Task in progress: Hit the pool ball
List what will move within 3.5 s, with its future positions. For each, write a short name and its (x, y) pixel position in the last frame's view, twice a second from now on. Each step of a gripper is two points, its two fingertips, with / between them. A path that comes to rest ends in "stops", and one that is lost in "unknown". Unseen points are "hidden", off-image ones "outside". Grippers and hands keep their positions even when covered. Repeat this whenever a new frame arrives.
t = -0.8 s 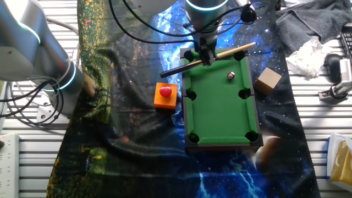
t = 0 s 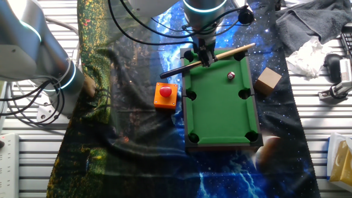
gripper: (202, 61)/(204, 64) (202, 62)/(204, 65) (202, 56)/(208, 65) (202, 42)/(210, 55) (205, 43)/(207, 46) stops

